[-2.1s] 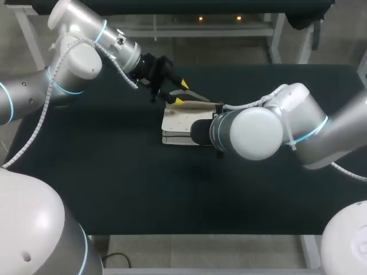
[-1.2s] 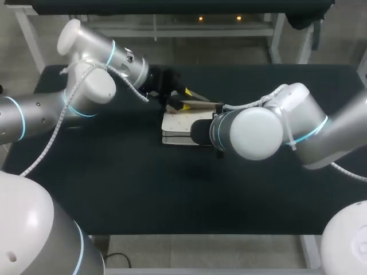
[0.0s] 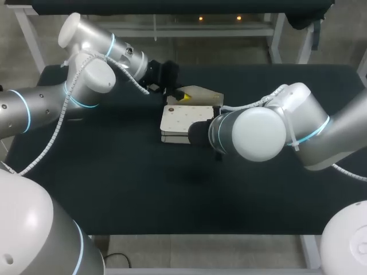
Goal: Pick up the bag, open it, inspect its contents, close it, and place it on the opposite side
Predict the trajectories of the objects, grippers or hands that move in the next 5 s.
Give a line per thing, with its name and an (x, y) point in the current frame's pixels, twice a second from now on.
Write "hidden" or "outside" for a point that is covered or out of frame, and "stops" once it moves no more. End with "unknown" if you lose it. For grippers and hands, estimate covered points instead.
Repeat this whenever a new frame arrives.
cream leather handbag: (192, 116) (190, 109) (188, 108) (189, 105) (189, 103) (187, 107) (187, 109) (187, 108) (187, 106) (187, 105) (187, 102)
robot's left gripper: (187, 95) (186, 84) (183, 81) (182, 81) (182, 74) (181, 77) (180, 79) (178, 79) stops
robot's right gripper: (211, 132) (213, 128) (215, 123) (216, 120) (214, 104) (210, 98) (207, 97) (205, 100) (205, 107) (204, 104) (203, 111)

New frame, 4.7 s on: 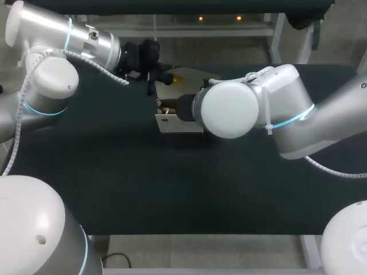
robot's right gripper: (203, 106) (203, 112) stops

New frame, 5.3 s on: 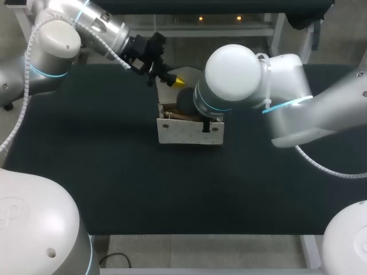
cream leather handbag: (189, 107) (188, 111) (187, 114) (186, 116) (184, 119) (182, 120) (182, 119) (183, 120) (183, 121) (183, 121) (181, 126)
robot's left gripper: (181, 81) (181, 82) (179, 86) (180, 88) (179, 95) (178, 96) (179, 89) (179, 86) (175, 95) (176, 87) (176, 102)
robot's right gripper: (203, 108) (207, 102) (208, 102) (212, 122) (207, 129) (207, 127) (204, 130) (205, 140) (207, 144) (205, 145) (202, 145)

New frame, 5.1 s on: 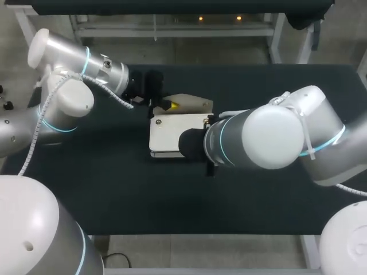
cream leather handbag: (181, 127) (181, 119) (180, 117) (180, 118) (180, 120) (179, 121) (179, 121) (179, 120) (178, 121) (178, 125) (178, 129)
robot's left gripper: (175, 103) (173, 95) (174, 93) (175, 95) (176, 97) (174, 98) (175, 97) (175, 98) (175, 98) (175, 104) (173, 110)
robot's right gripper: (201, 145) (199, 142) (199, 143) (199, 141) (200, 139) (201, 137) (199, 136) stops

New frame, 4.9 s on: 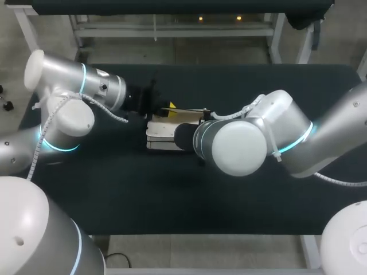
robot's left gripper: (173, 110) (170, 105) (168, 99) (168, 104) (167, 113) (169, 117) (169, 114) (171, 115) (171, 116) (169, 117) (173, 114)

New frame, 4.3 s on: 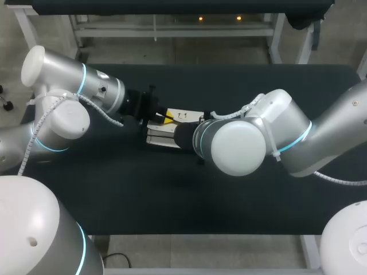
robot's left gripper: (169, 117) (173, 115) (170, 113) (169, 115) (171, 112) (165, 104) (162, 97) (159, 98) (153, 98) (156, 97) (160, 80)
robot's right gripper: (198, 134) (199, 134) (198, 133) (198, 133) (198, 134) (198, 134) (200, 130) (209, 118) (216, 111) (215, 109) (223, 98)

